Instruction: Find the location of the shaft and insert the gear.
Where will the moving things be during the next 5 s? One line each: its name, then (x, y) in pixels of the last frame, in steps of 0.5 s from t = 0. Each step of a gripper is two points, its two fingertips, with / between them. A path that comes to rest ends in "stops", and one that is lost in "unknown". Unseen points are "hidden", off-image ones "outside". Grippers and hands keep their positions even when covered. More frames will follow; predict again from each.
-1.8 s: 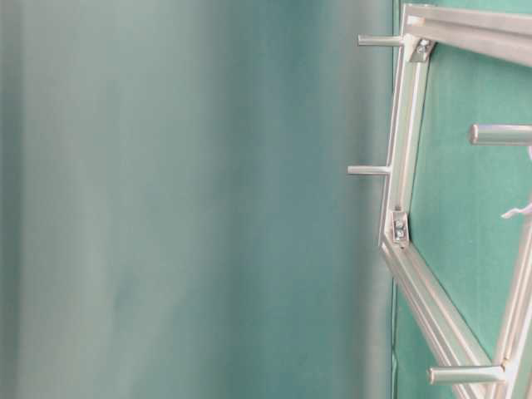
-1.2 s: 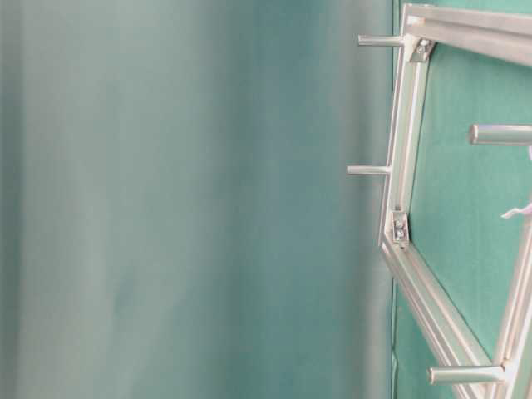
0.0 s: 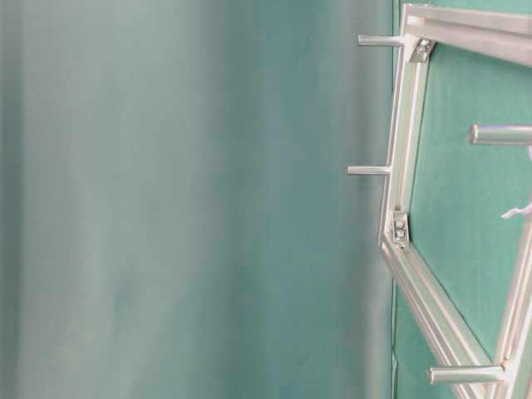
blue plastic gear: hidden hidden hidden hidden hidden hidden hidden (408, 9) (421, 40) (443, 73) (460, 81)
black robot gripper: outside outside outside outside outside outside outside outside outside (440, 54)/(385, 79) (461, 64)/(402, 88)

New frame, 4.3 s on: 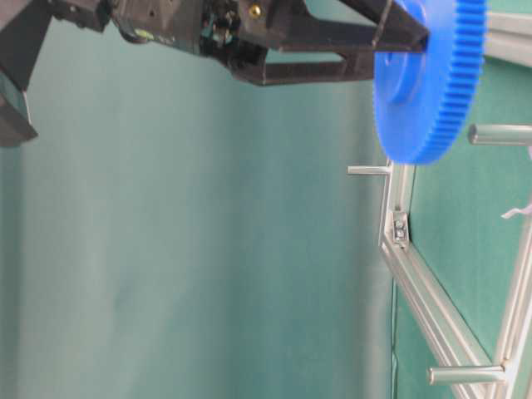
blue plastic gear: (429, 60) (455, 79) (471, 85) (478, 104) (473, 136) (459, 157) (449, 154) (457, 140) (471, 130) (472, 132) (473, 136)
black robot gripper: (426, 40)/(373, 67) (454, 61)/(397, 85) (475, 69)/(413, 93) (483, 92)/(419, 114) (480, 126)/(414, 147) (459, 154)/(402, 167) (446, 153)/(395, 162) (457, 136)/(401, 147) (475, 124)/(412, 138) (476, 127)/(412, 141) (476, 133)/(413, 147)

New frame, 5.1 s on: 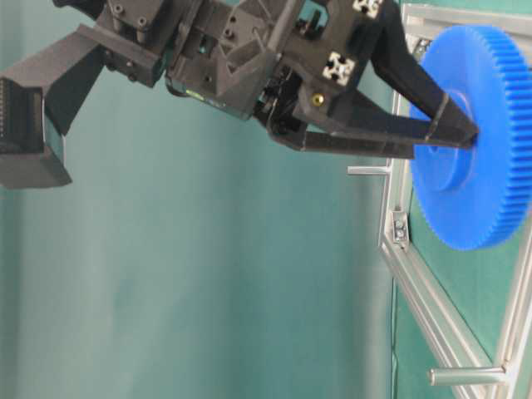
blue plastic gear: (474, 137) (474, 141) (474, 138) (479, 139) (498, 132) (508, 131) (516, 133) (520, 133) stops
black robot gripper: (476, 136)/(413, 149) (476, 139)/(414, 151) (476, 135)/(415, 147) (481, 136)/(420, 148) (508, 128)/(444, 140) (520, 127)/(460, 139) (528, 128)/(474, 139) (530, 130)/(482, 140) (530, 131)/(485, 141) (529, 122)/(476, 136) (467, 104)/(416, 124)

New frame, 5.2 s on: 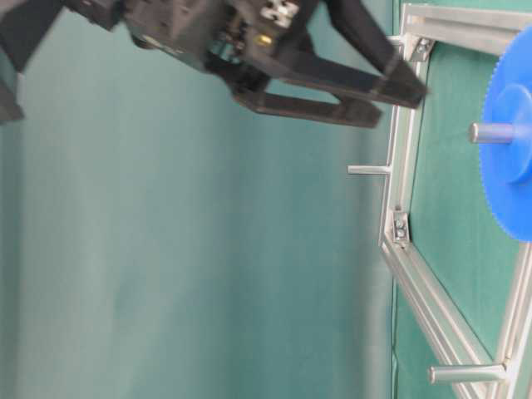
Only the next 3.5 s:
black robot gripper: (423, 96)/(377, 118) (383, 56)/(347, 87) (343, 17)/(316, 55) outside outside outside outside outside

